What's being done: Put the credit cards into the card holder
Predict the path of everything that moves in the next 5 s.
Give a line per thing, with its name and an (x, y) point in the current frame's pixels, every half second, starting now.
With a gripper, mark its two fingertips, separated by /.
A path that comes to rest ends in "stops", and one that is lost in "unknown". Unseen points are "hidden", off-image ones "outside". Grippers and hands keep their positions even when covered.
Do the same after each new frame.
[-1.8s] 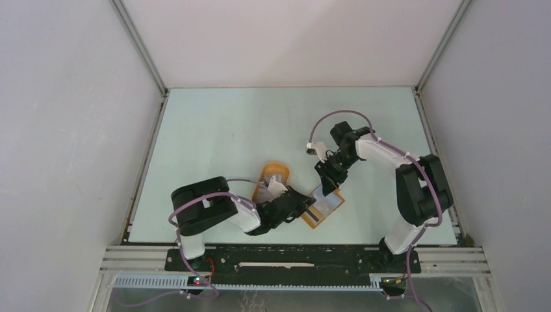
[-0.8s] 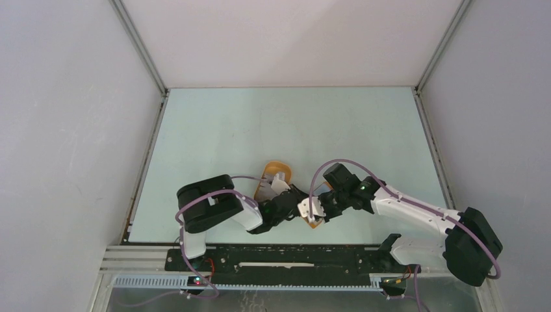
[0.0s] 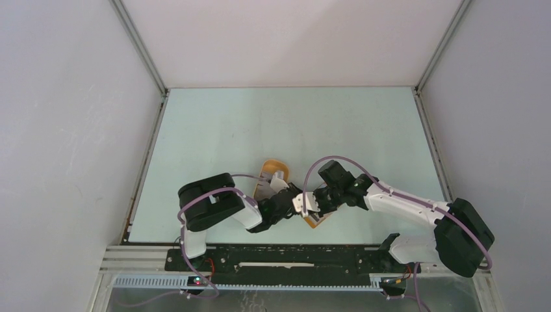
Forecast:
robot's right gripper: (312, 209)/(312, 209) (317, 215)/(317, 215) (317, 214)/(317, 214) (321, 211)/(321, 211) (320, 208)/(320, 208) (318, 206)/(318, 206) (319, 205)/(319, 205) (319, 203)/(319, 203) (320, 201)/(320, 201) (317, 200)/(317, 200) (314, 204)/(313, 191)

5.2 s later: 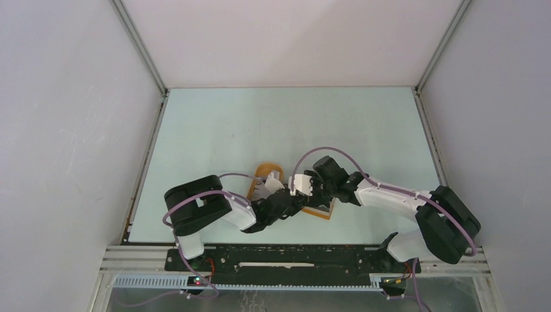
robot's left gripper: (309, 199)/(309, 199) (309, 199)/(309, 199) (309, 199)/(309, 199) (309, 199)/(309, 199) (305, 199)/(306, 199) (301, 187)/(307, 188) (283, 167)/(304, 176) (306, 186)/(316, 195) (299, 192)/(308, 200) (294, 191)/(304, 198) (295, 193)/(304, 199)
robot's right gripper: (314, 202)/(315, 184) (314, 199)/(315, 181) (316, 192)/(318, 175) (319, 189)/(322, 173) (321, 193)/(324, 174) (326, 193)/(329, 176) (330, 203)/(330, 183) (332, 179)/(335, 163) (334, 173)/(327, 158) (332, 178)/(326, 171) (333, 176)/(333, 176)

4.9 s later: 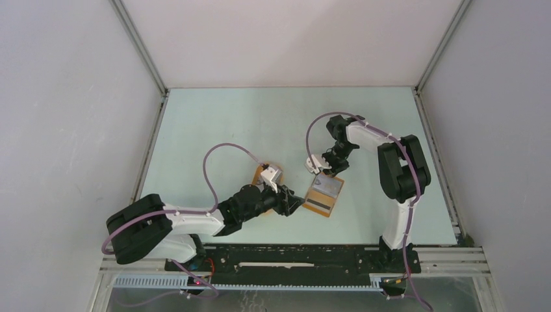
robot's left gripper: (295, 192)/(304, 199) (294, 196)/(303, 201) (297, 202)/(306, 206) (295, 195)/(307, 198) (299, 197)/(312, 198) (300, 200)/(313, 200) (305, 199)/(317, 197) (308, 200)/(318, 198) (310, 200)/(319, 199) (308, 203)/(318, 202) (315, 200)/(324, 199)
robot's right gripper: (332, 176)/(331, 175) (344, 185)/(344, 185) (351, 190)/(350, 181) (335, 183)/(342, 166) (342, 184)/(351, 182) (342, 188)/(350, 187) (339, 190)/(346, 189) (337, 191)/(343, 190) (336, 192)/(342, 191) (335, 193)/(340, 192) (332, 194)/(338, 193)

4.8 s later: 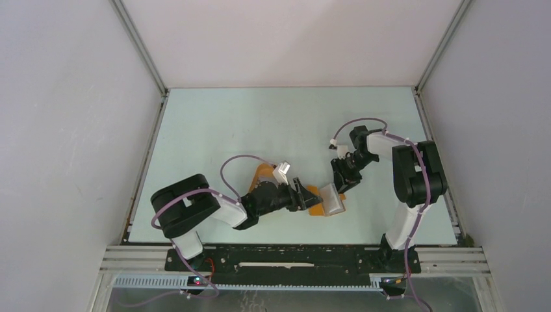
robot's left gripper: (313, 200)/(322, 199) (315, 203)/(324, 202) (317, 202)/(325, 201) (316, 202)/(324, 201) (316, 202)/(324, 201) (316, 201)/(324, 200) (316, 201)/(324, 200) (316, 200)/(322, 199) (312, 199)/(318, 198) (322, 194)/(329, 194) (332, 196)/(335, 196)
robot's right gripper: (334, 194)/(339, 193) (332, 194)/(338, 193) (334, 191)/(343, 188) (345, 178)/(351, 166) (346, 193)/(341, 179) (343, 202)/(338, 192) (341, 200)/(340, 197) (343, 200)/(343, 200) (345, 207)/(345, 207) stops

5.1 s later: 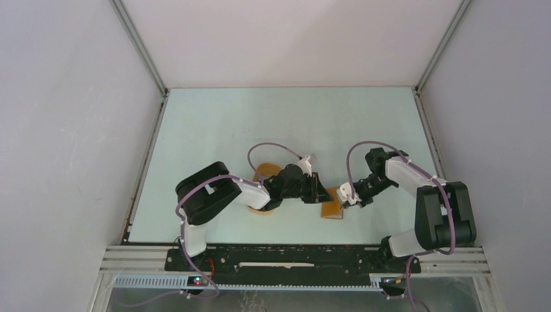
orange card holder: (332, 203) (335, 206) (337, 208) (340, 209) (343, 209) (343, 209) (343, 209) (343, 209) (339, 207) (334, 204) (330, 201)
robot's left gripper: (332, 199)/(333, 199) (331, 200)/(332, 200) (340, 205)/(341, 206) (344, 208)/(344, 208) (345, 208)/(345, 208) (345, 208)/(345, 208) (344, 207)/(344, 207) (343, 206)/(343, 206) (341, 205)/(341, 205) (330, 199)/(330, 199) (326, 197)/(326, 197)
robot's right gripper: (344, 207)/(344, 207) (347, 212)/(347, 212) (348, 213)/(348, 213) (352, 215)/(352, 215) (357, 217)/(355, 213) (352, 203)/(351, 190) (353, 192)/(360, 184) (354, 201)/(361, 199) (350, 202)/(354, 201) (331, 184)/(331, 184) (336, 169)/(347, 152)

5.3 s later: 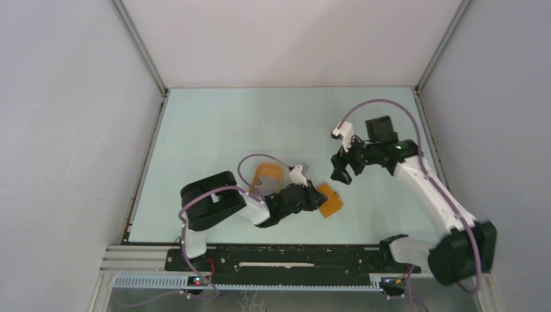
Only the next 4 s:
robot's left gripper: (326, 198)/(326, 198) (326, 198)/(326, 198) (326, 198)/(326, 198) (326, 198)/(326, 198) (326, 197)/(326, 197) (326, 197)/(326, 197) (319, 197)/(319, 197) (317, 197)/(317, 197) (312, 199)/(312, 199)
robot's right gripper: (332, 177)/(342, 160) (335, 194)/(344, 187) (335, 198)/(340, 193) (338, 196)/(338, 196) (335, 193)/(335, 193) (330, 197)/(330, 197) stops

